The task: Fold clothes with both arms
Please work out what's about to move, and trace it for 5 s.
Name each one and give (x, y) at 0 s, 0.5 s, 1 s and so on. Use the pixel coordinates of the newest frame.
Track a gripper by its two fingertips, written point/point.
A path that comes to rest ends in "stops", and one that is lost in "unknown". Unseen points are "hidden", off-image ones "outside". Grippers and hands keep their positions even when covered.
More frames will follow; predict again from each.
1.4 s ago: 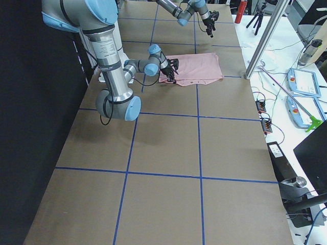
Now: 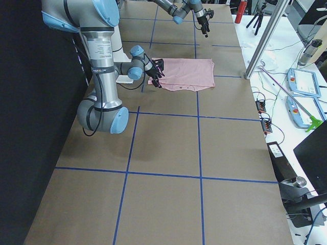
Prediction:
robot's left gripper: (208, 34)/(206, 39) (185, 40)/(184, 43) (165, 48)/(165, 50) (157, 56)/(159, 57) (155, 58)/(156, 60) (154, 58)/(155, 60) (152, 59)/(153, 61) stops

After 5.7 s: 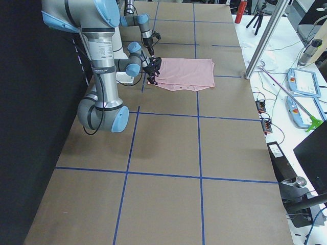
pink garment: (182, 74) (182, 74) (182, 74) (182, 74) (182, 74) (182, 74) (182, 74) (179, 73) (176, 72) stops
robot's left gripper: (153, 61)/(153, 61) (153, 61)/(153, 61) (153, 61)/(153, 61) (153, 61)/(153, 61) (153, 61)/(153, 61) (153, 61)/(153, 61) (153, 61)/(153, 61) (153, 61)/(153, 61) (153, 56)/(153, 56) (147, 39)/(147, 39) (151, 39)/(151, 39)
robot's right gripper: (159, 75)/(157, 84) (157, 74)/(153, 81) (155, 76)/(152, 82) (155, 77)/(152, 83) (155, 79)/(152, 84) (155, 79)/(152, 84) (156, 79)/(154, 82) (155, 80)/(155, 81) (156, 75)/(155, 75) (149, 63)/(149, 63) (151, 64)/(151, 64)

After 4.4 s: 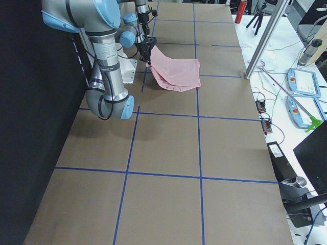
robot's left gripper: (148, 41)/(148, 41) (149, 38)/(149, 38) (165, 41)/(165, 41) (179, 48)/(179, 48) (185, 55)/(185, 55) (186, 57)/(186, 57) (185, 52)/(186, 56) (185, 36)/(183, 40) (192, 12)/(187, 18) outside outside
robot's right gripper: (150, 64)/(150, 64) (149, 64)/(149, 64) (164, 66)/(164, 67) (179, 74)/(179, 74) (186, 77)/(186, 77) (187, 79)/(187, 79) (189, 75)/(188, 80) (189, 77)/(190, 86) (193, 103)/(198, 114) (184, 140)/(189, 155) (162, 164)/(163, 182)

